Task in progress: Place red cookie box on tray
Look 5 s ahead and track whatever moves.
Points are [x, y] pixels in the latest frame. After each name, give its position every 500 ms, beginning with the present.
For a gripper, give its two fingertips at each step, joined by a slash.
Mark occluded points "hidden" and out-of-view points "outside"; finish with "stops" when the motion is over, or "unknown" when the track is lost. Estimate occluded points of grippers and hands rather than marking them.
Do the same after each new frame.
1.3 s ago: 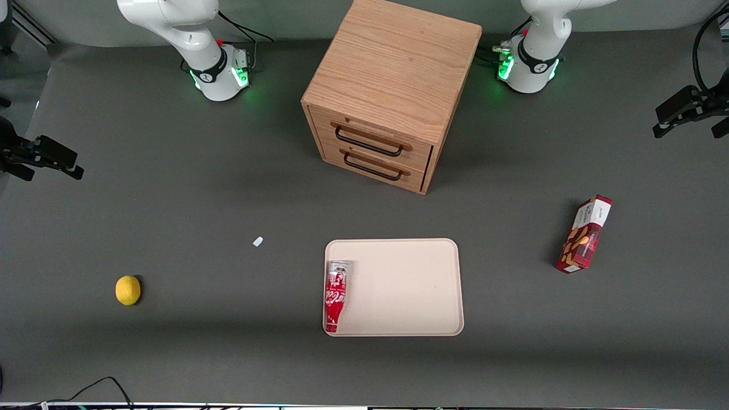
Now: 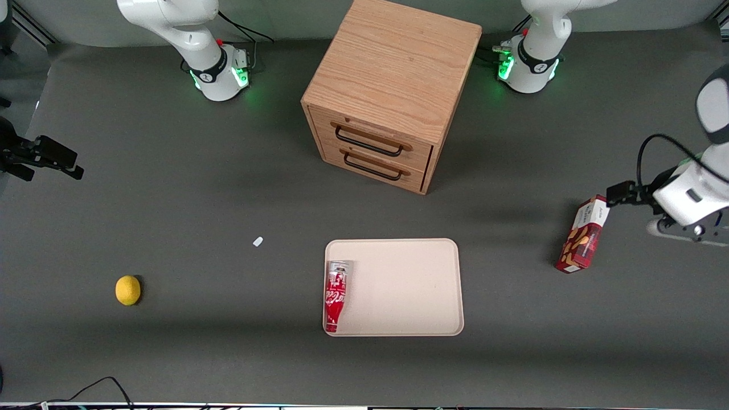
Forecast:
red cookie box: [584, 233] [584, 233] [584, 233] [584, 233] [584, 234] [597, 236] [604, 229] [547, 238] [478, 254] [453, 270] [448, 278]
gripper: [609, 204]/[652, 210] [581, 231]/[618, 240] [570, 228]/[603, 241] [567, 229]/[597, 240] [578, 235]/[584, 238] [591, 238]/[596, 240] [603, 235]/[609, 237] [561, 232]/[567, 233] [475, 259]/[481, 259] [450, 273]/[455, 273] [444, 280]/[449, 281]

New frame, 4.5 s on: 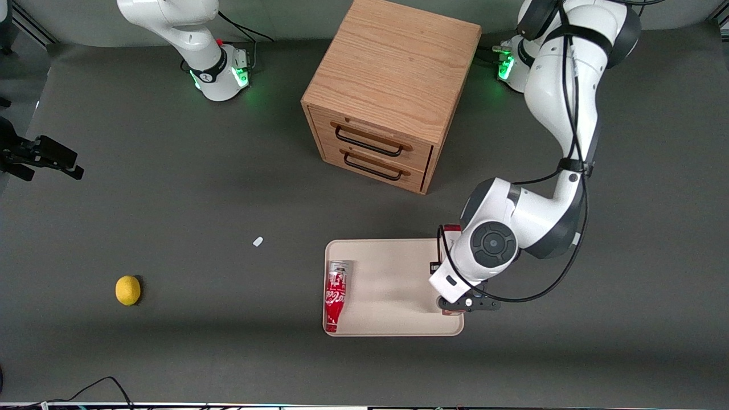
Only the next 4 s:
gripper: [449, 273]/[455, 273] [444, 280]/[449, 281] [440, 281]/[454, 281] [431, 283]/[465, 284] [443, 285]/[479, 284] [521, 255]/[563, 250] [601, 207]/[646, 204] [635, 171]/[683, 169] [642, 157]/[693, 155]

